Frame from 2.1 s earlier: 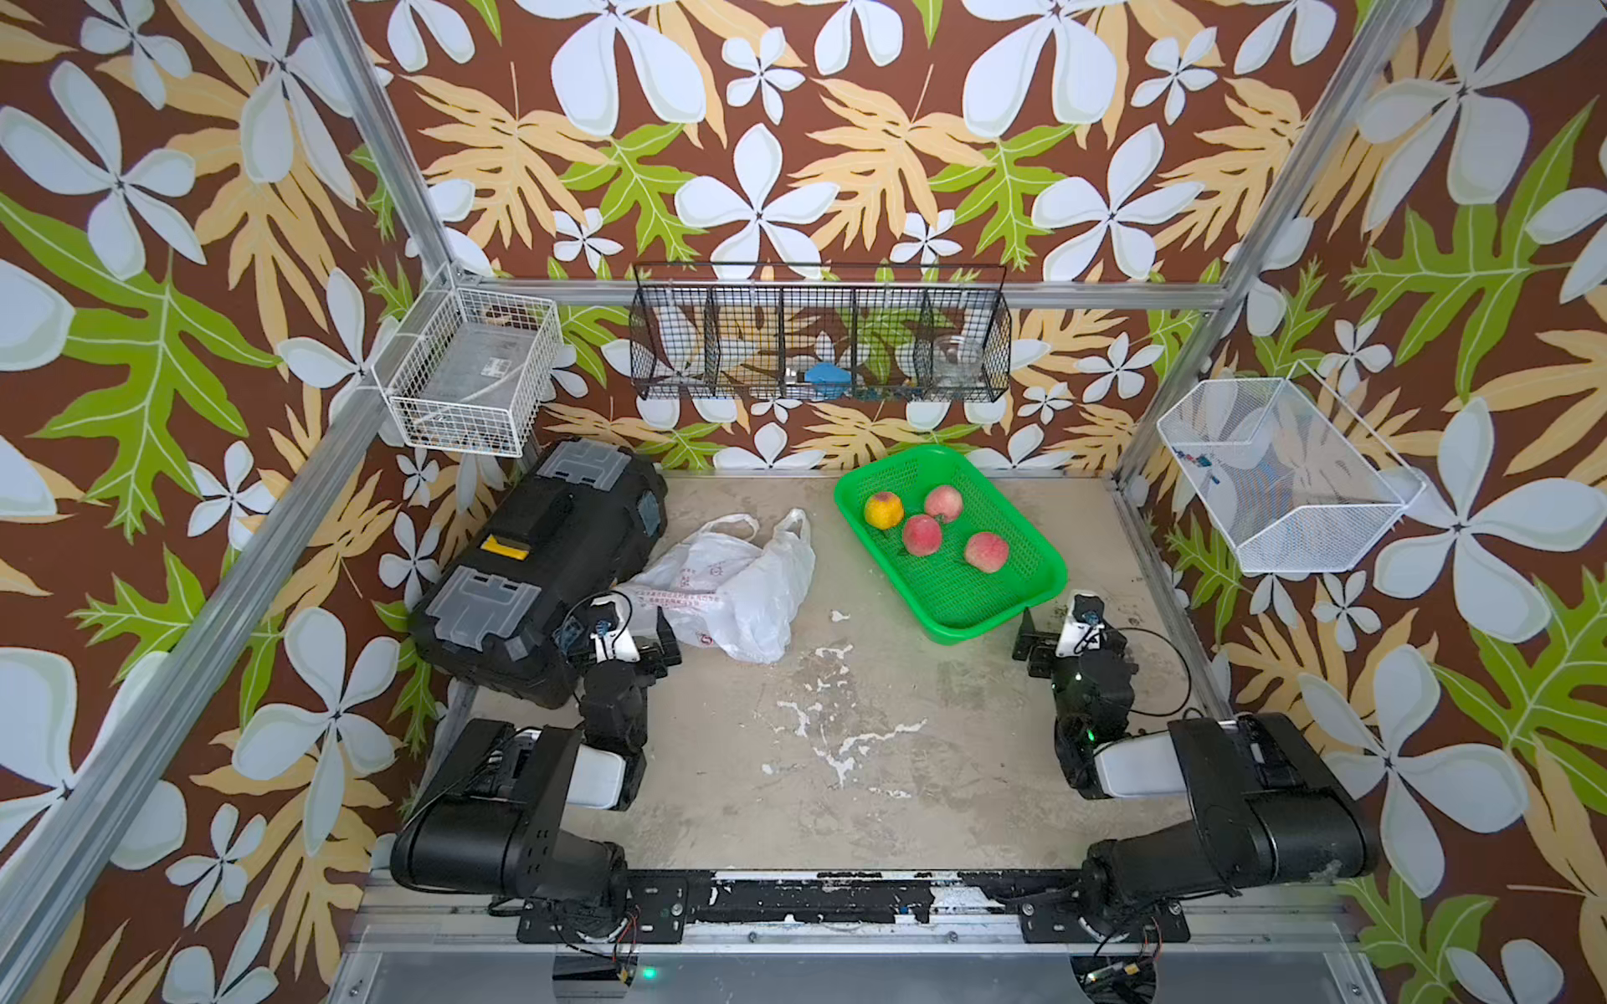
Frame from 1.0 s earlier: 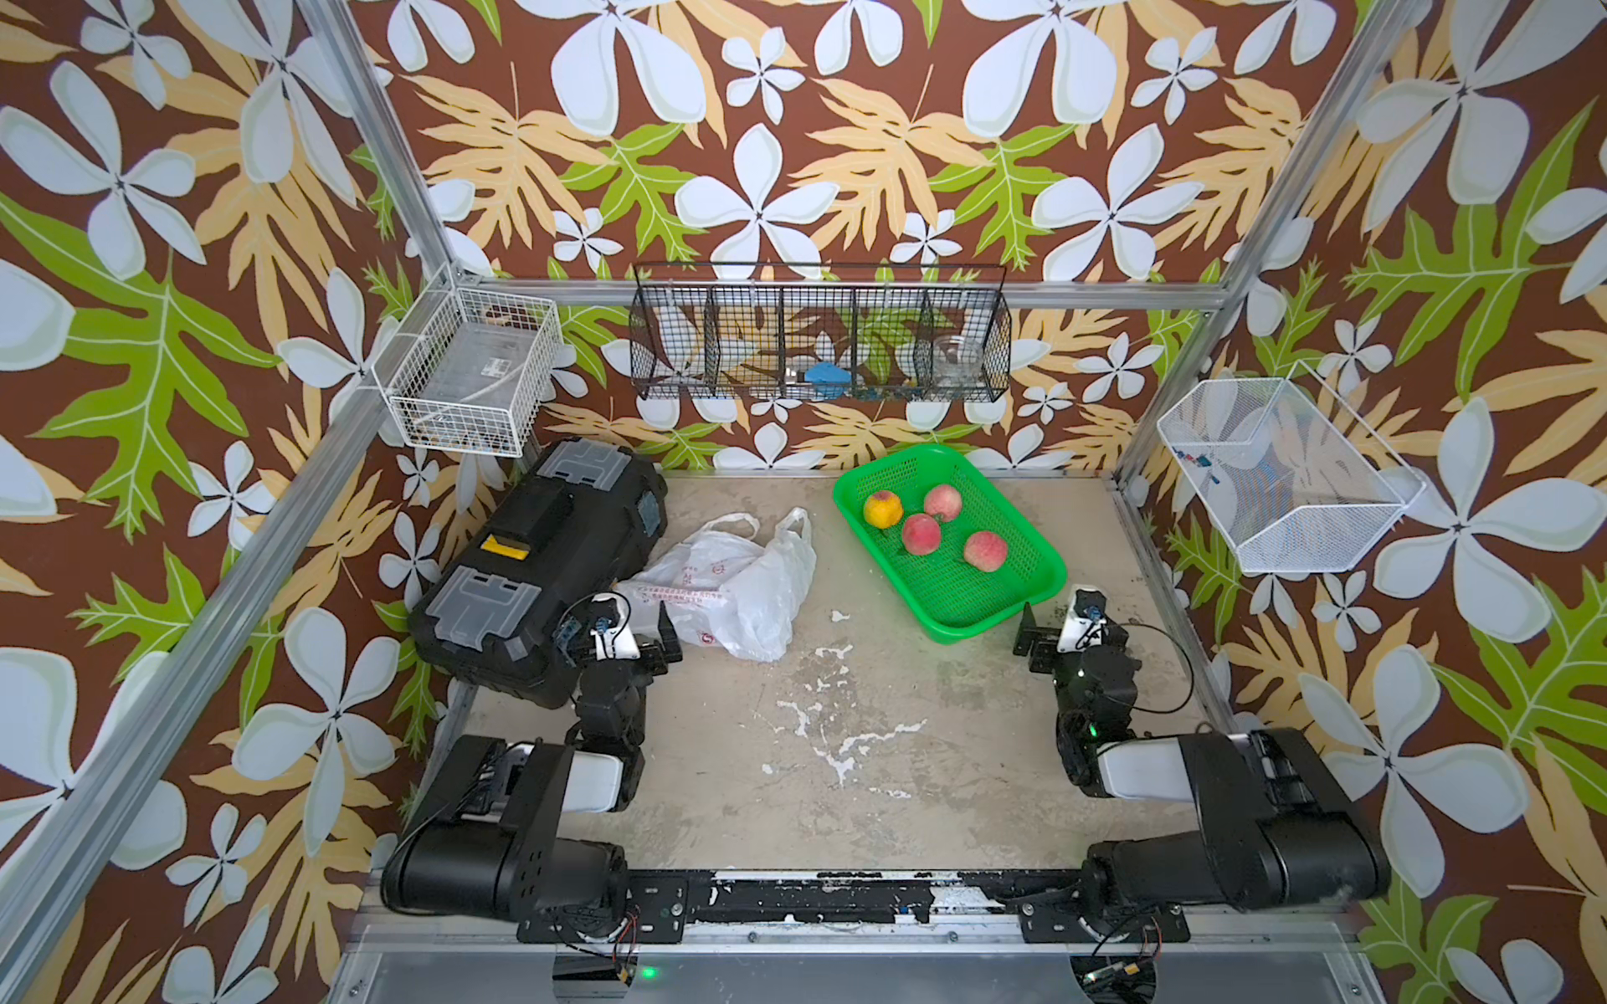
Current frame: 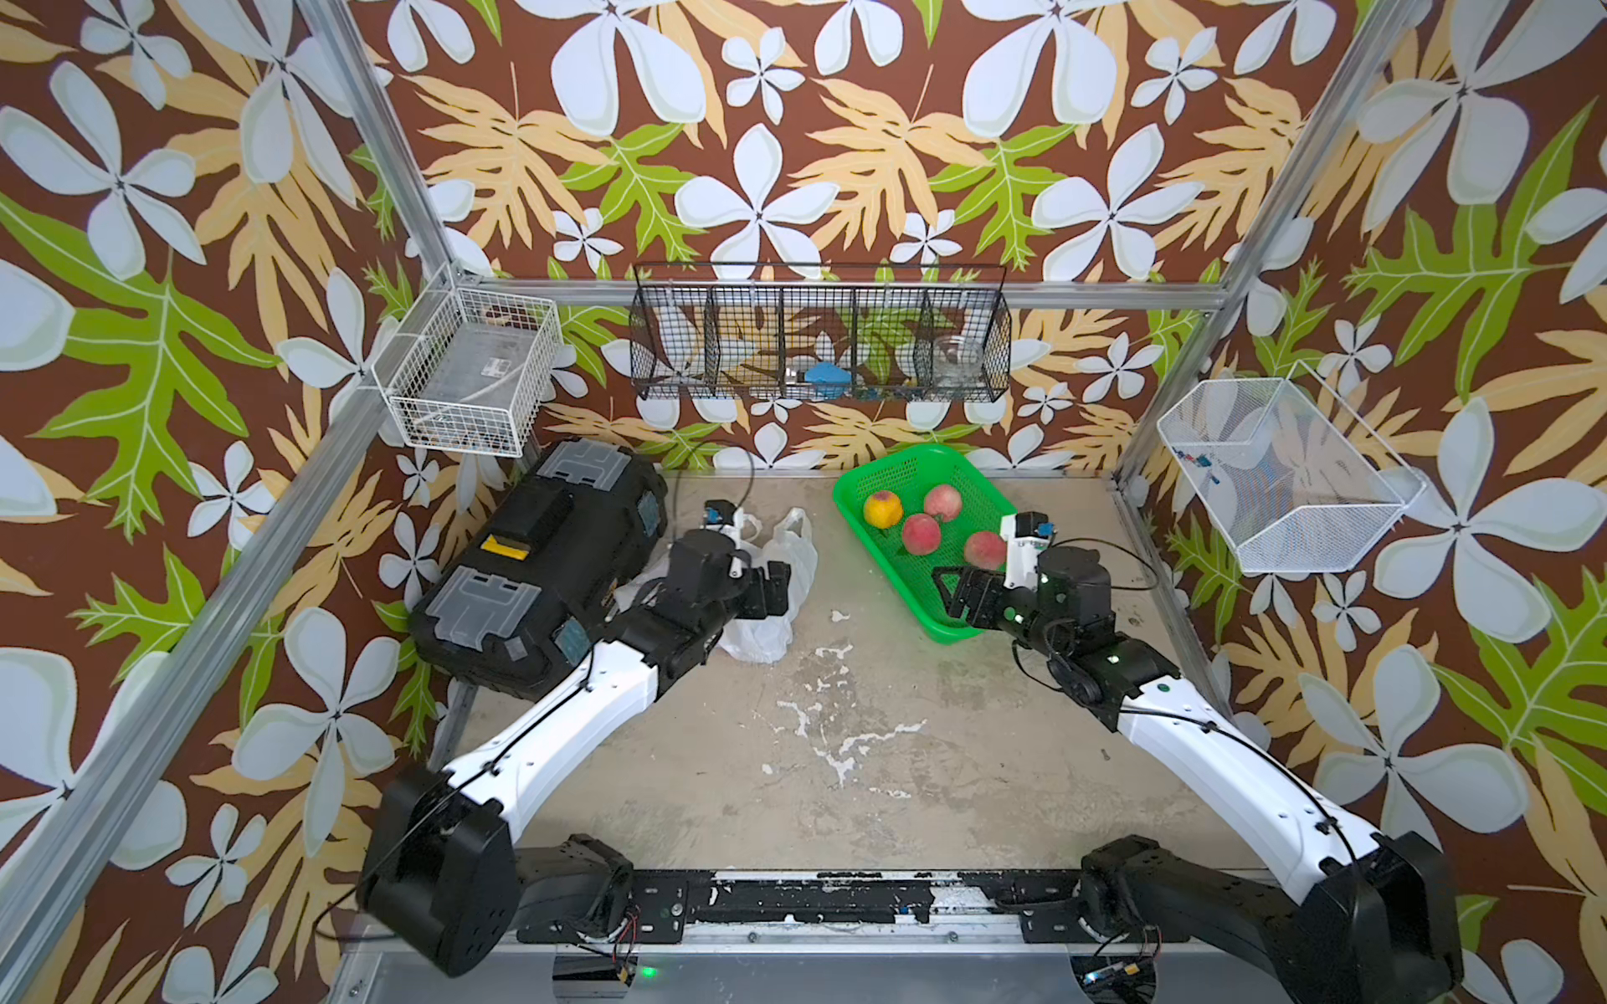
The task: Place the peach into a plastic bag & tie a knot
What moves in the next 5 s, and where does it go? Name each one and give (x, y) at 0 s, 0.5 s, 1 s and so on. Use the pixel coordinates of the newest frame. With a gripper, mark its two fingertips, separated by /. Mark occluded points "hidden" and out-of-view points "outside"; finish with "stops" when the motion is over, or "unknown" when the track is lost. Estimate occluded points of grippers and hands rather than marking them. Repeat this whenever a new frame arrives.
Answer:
white plastic bag: (728, 587) (728, 590) (741, 622) (749, 646) (764, 632) (809, 571) (811, 579) (812, 587) (823, 593) (806, 585) (777, 597)
robot's left gripper: (730, 570)/(788, 571) (756, 614)/(757, 614) (758, 649)/(759, 649) (779, 677)/(780, 677) (772, 629)/(816, 636) (657, 523)/(724, 510) (695, 623)/(751, 605) (668, 620)/(718, 594) (702, 573)/(739, 554) (694, 528)/(696, 528) (704, 557)/(707, 556)
robot's right gripper: (935, 572)/(975, 579) (889, 600)/(928, 605) (825, 597)/(869, 615) (782, 568)/(826, 584) (808, 545)/(810, 545) (825, 518)/(826, 517) (846, 533)/(848, 532) (846, 540)/(847, 539) (851, 546)/(852, 545) (853, 534)/(854, 533) (924, 485)/(952, 490)

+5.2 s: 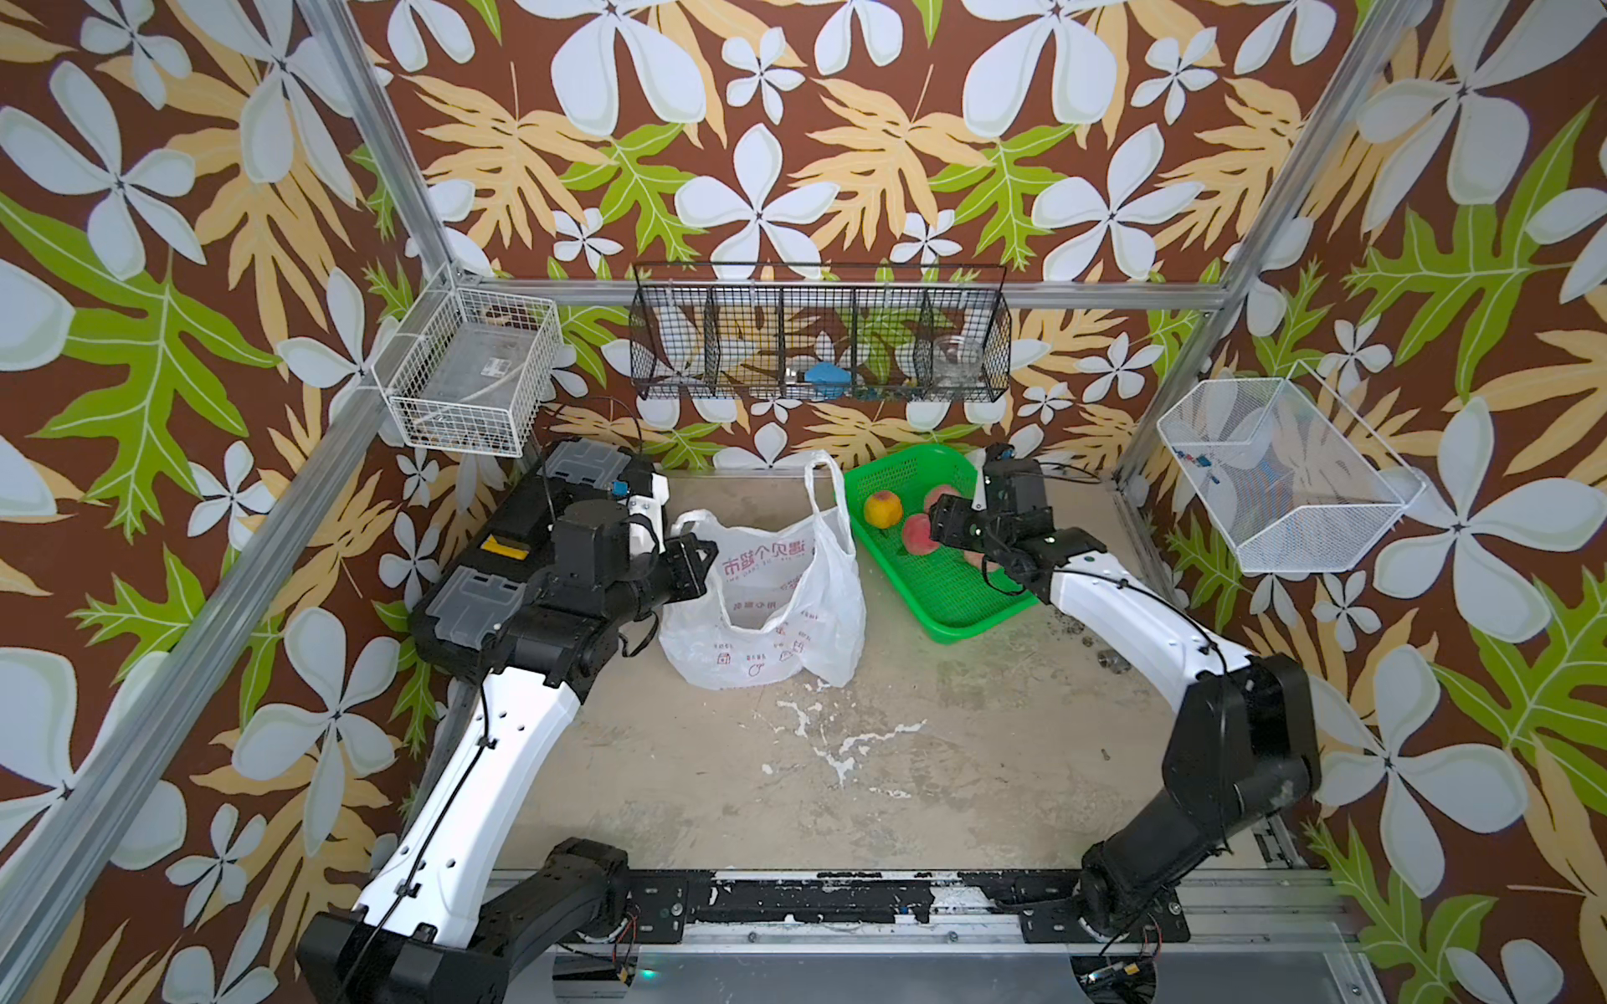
large pink peach: (987, 550) hidden hidden hidden (763, 567) hidden hidden hidden hidden hidden hidden
reddish pink peach: (921, 535) (921, 535) (921, 535) (921, 535) (921, 535) (921, 535) (921, 535) (921, 535) (920, 529) (857, 537) (763, 562)
robot's right gripper: (934, 510)/(975, 518) (956, 534)/(1000, 542) (963, 545)/(999, 553) (955, 528)/(975, 533) (772, 573)/(790, 567) (762, 568)/(808, 550) (926, 507)/(968, 514) (904, 520)/(947, 525) (916, 536)/(934, 538) (833, 546)/(852, 541) (746, 605)/(789, 587)

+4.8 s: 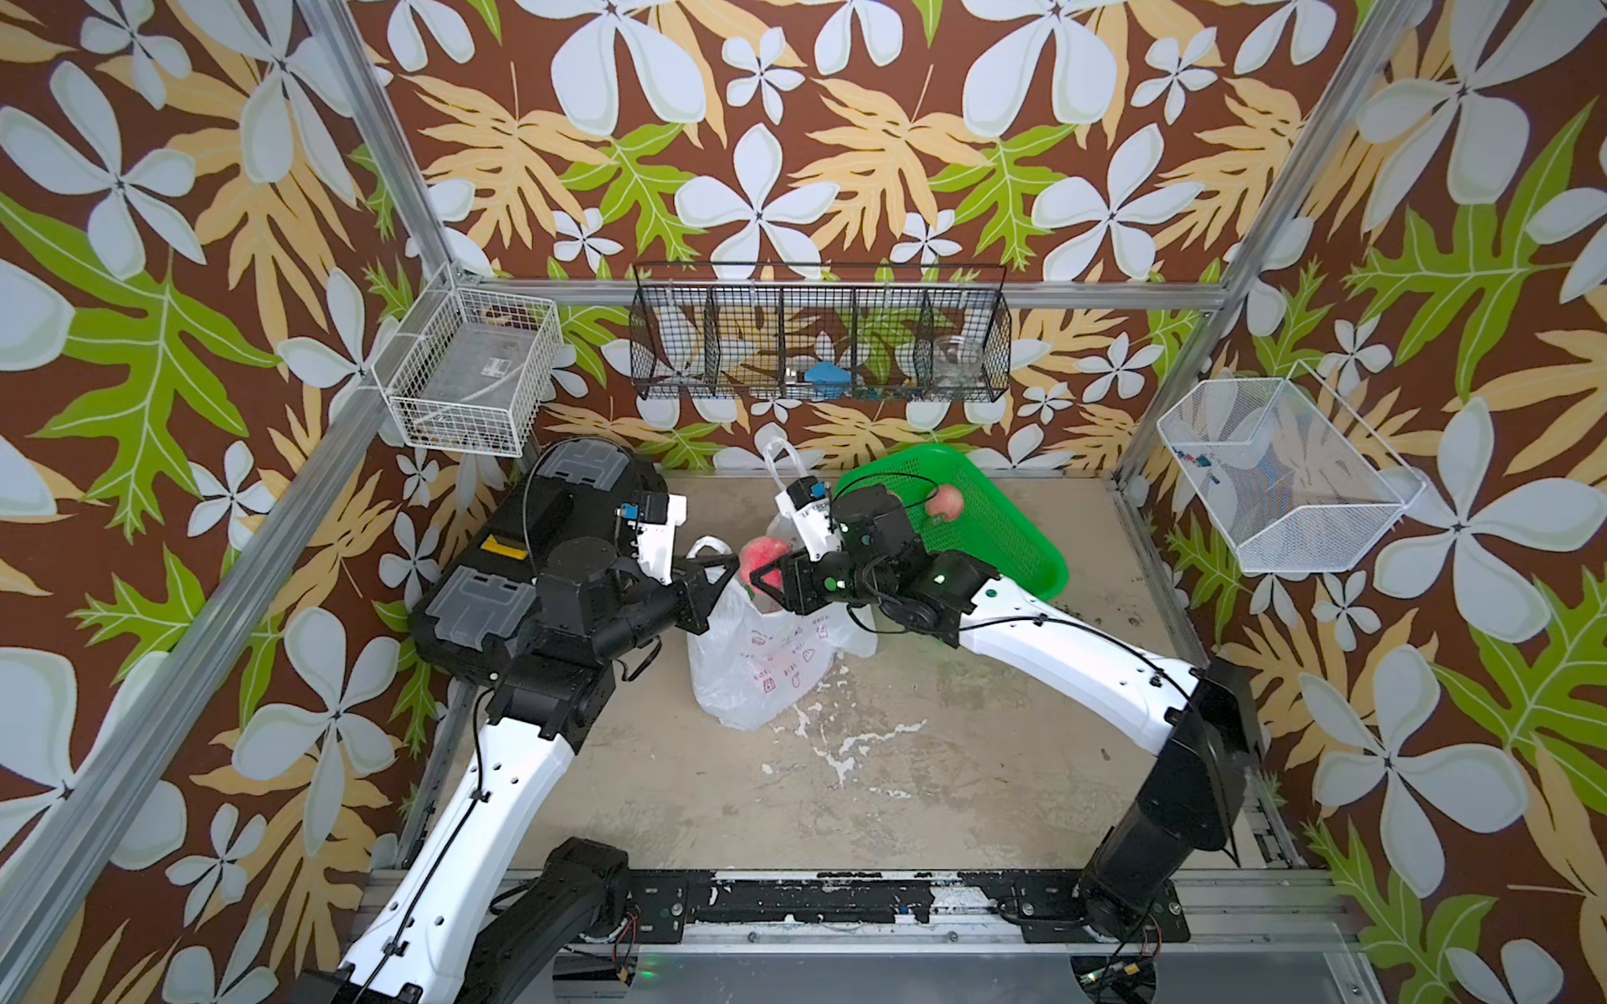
yellow-orange peach: hidden hidden hidden (881, 511) (874, 516) (847, 532) (758, 587) (759, 613) stops
robot's right gripper: (754, 579)/(772, 572) (777, 555)/(819, 539) (880, 498)/(927, 503) (867, 501)/(910, 504) (884, 512)/(899, 513) (830, 527)/(848, 524) (752, 618)/(767, 608) (783, 560)/(821, 543) (918, 496)/(968, 504) (929, 493)/(969, 503) (945, 497)/(958, 501)

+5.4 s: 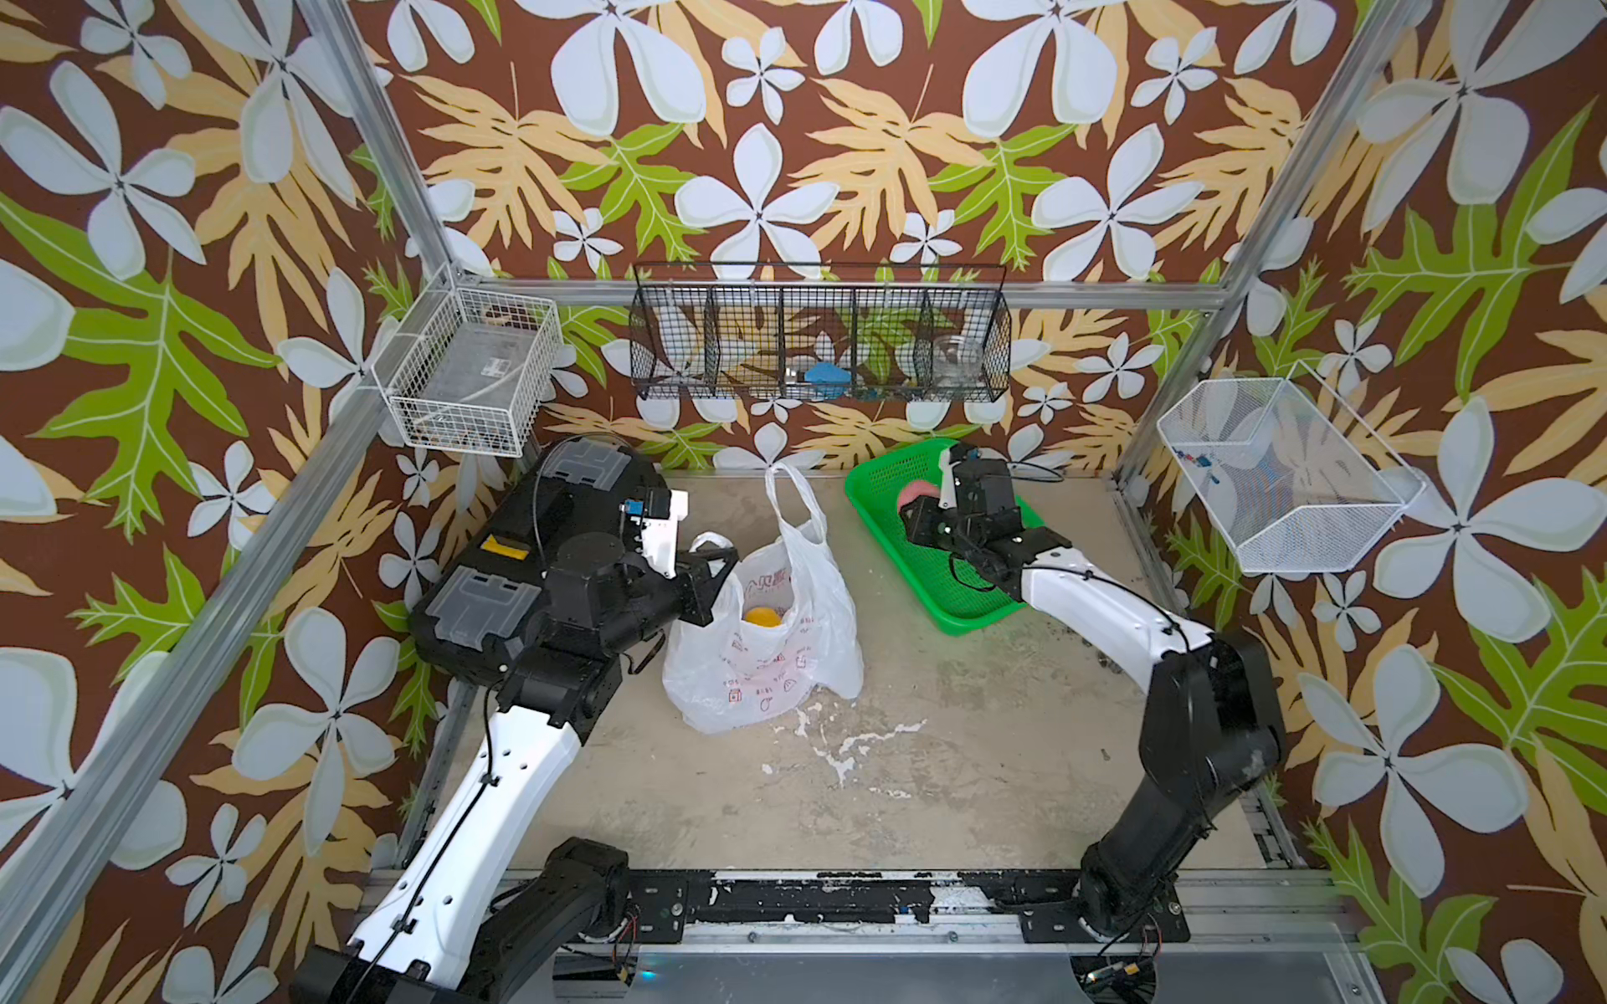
white plastic bag: (763, 630) (763, 637) (763, 639) (765, 639) (773, 625) (784, 603) stops
small pink peach: (916, 499) (802, 564) hidden hidden hidden (786, 592) hidden hidden hidden hidden hidden
robot's left gripper: (736, 555)/(737, 555) (735, 553)/(736, 553) (731, 554)/(732, 554) (734, 554)/(735, 555) (729, 551)/(730, 551) (739, 537)/(740, 538) (750, 543)/(750, 543) (749, 544)/(750, 544) (757, 554)/(758, 554) (753, 550)/(754, 550) (702, 564)/(745, 579)
robot's right gripper: (902, 510)/(919, 514) (745, 592)/(760, 584) (756, 568)/(793, 551) (768, 522)/(805, 520) (783, 484)/(785, 484) (856, 491)/(856, 490) (879, 493)/(906, 482) (781, 622)/(799, 564) (719, 592)/(726, 533) (721, 583)/(721, 582) (732, 562)/(733, 562)

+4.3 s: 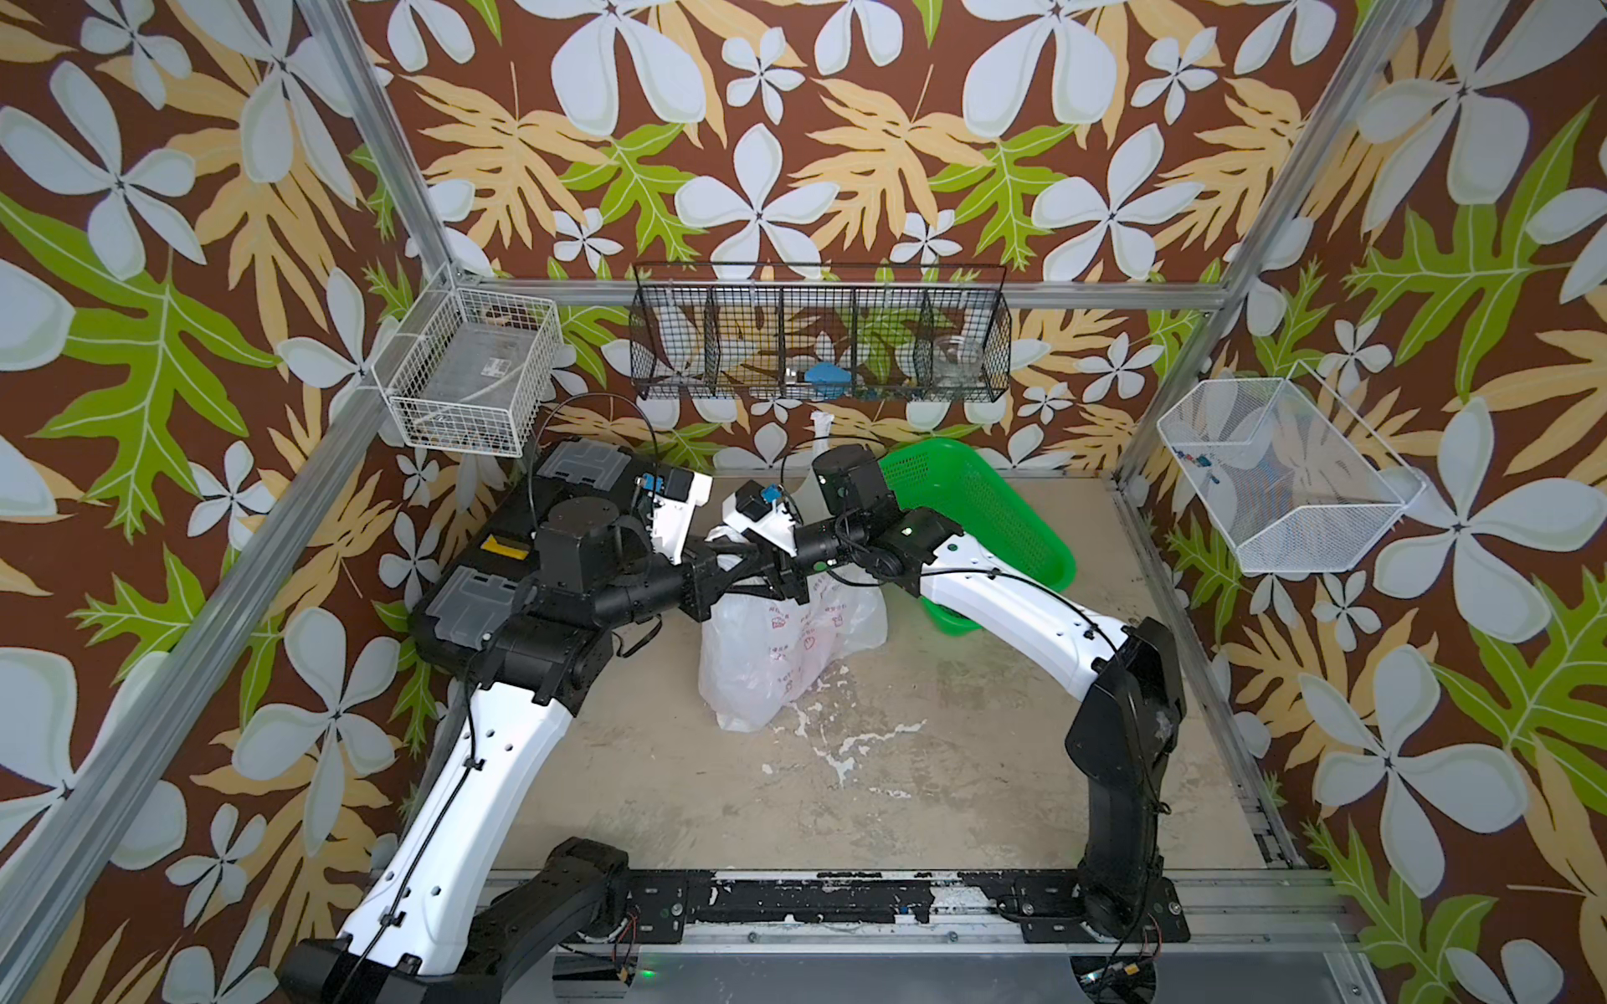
robot's left gripper: (756, 552)/(757, 552) (716, 554)/(752, 570) (701, 598)/(752, 612) (748, 579)/(773, 592) (741, 573)/(775, 596) (757, 560)/(791, 588) (773, 559)/(781, 567) (782, 582)/(783, 583) (788, 595)/(789, 596) (790, 598)/(790, 599) (765, 563)/(766, 564)
robot's right gripper: (717, 587)/(717, 571) (728, 568)/(728, 567) (743, 552)/(743, 552) (737, 548)/(740, 541) (740, 538)/(741, 537) (735, 557)/(736, 556) (737, 557)/(737, 556) (820, 448)/(839, 442) (822, 447)/(867, 441) (814, 439)/(826, 438) (882, 455)/(882, 455)

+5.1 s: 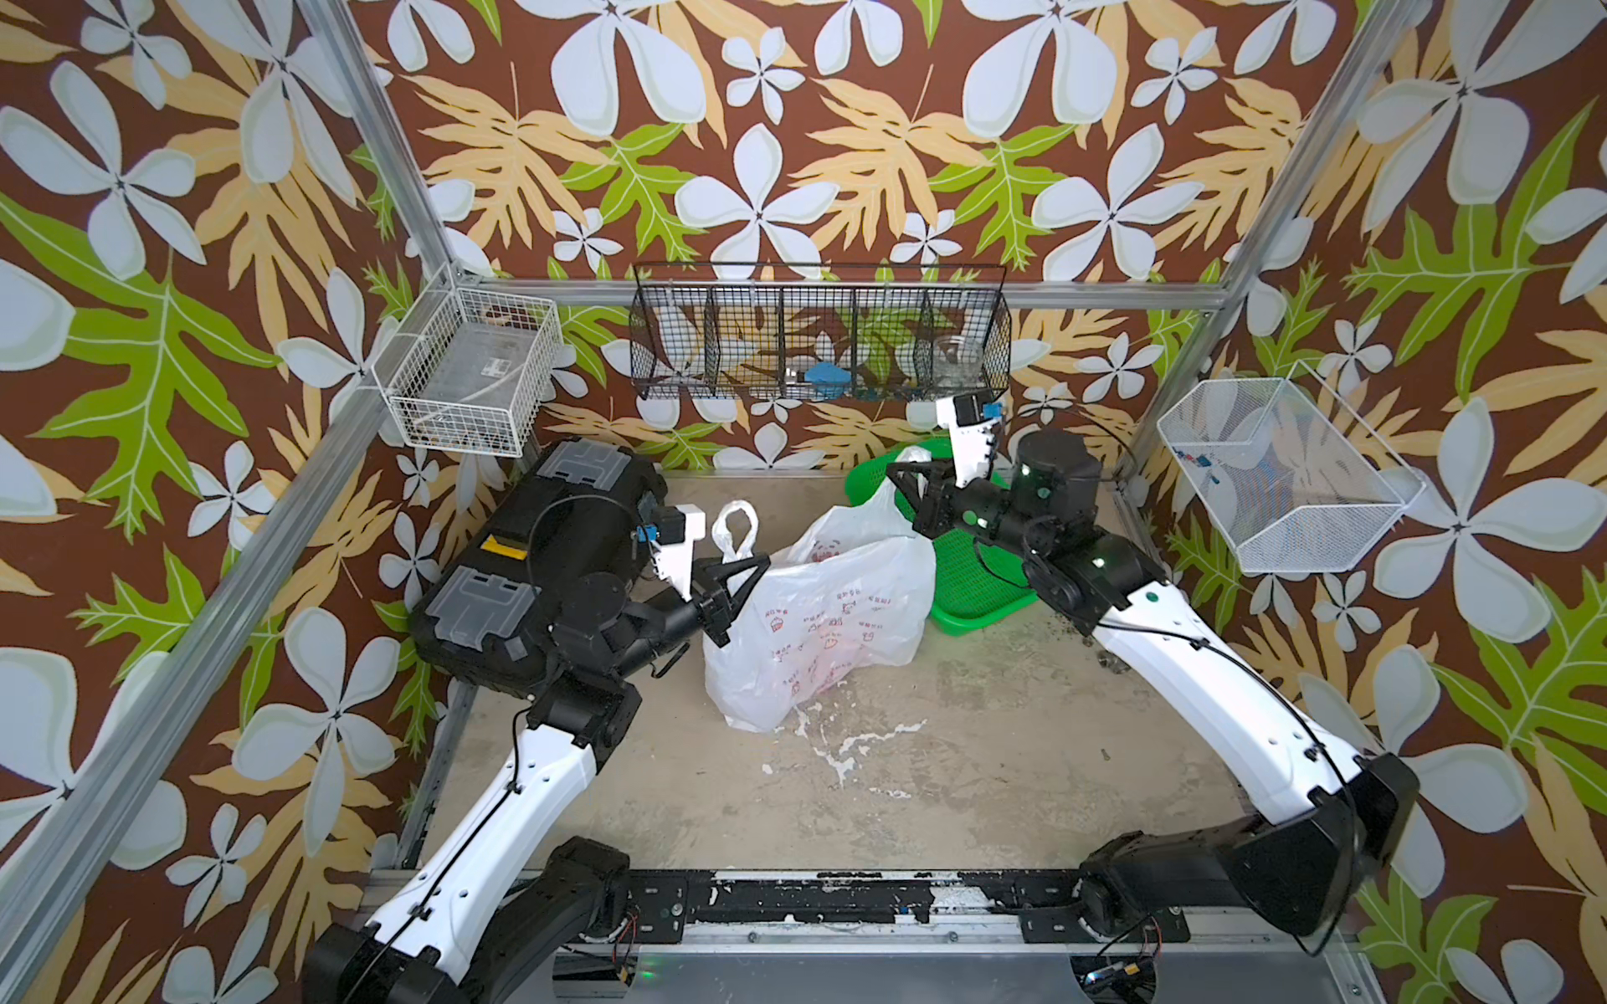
white plastic bag: (819, 615) (836, 635) (818, 639) (808, 653) (805, 657) (800, 665) (801, 663) (803, 672) (803, 673) (806, 671) (808, 656)
yellow-orange peach: hidden (841, 625) (823, 633) (811, 645) stops
robot's left gripper: (766, 557)/(767, 558) (801, 576)/(802, 576) (820, 588)/(825, 591) (807, 598)/(816, 607) (803, 593)/(822, 620) (810, 589)/(828, 617) (794, 600)/(811, 619) (804, 604)/(816, 626) (809, 608)/(817, 630) (795, 616)/(810, 643) (797, 607)/(798, 607)
robot's right gripper: (888, 468)/(889, 467) (844, 527)/(844, 527) (802, 547)/(802, 547) (794, 555)/(794, 554) (780, 569)/(780, 569) (753, 575)/(753, 574) (769, 553)/(769, 552) (753, 599)/(753, 597) (742, 599)/(745, 592) (769, 575)/(769, 574) (786, 560)/(791, 553)

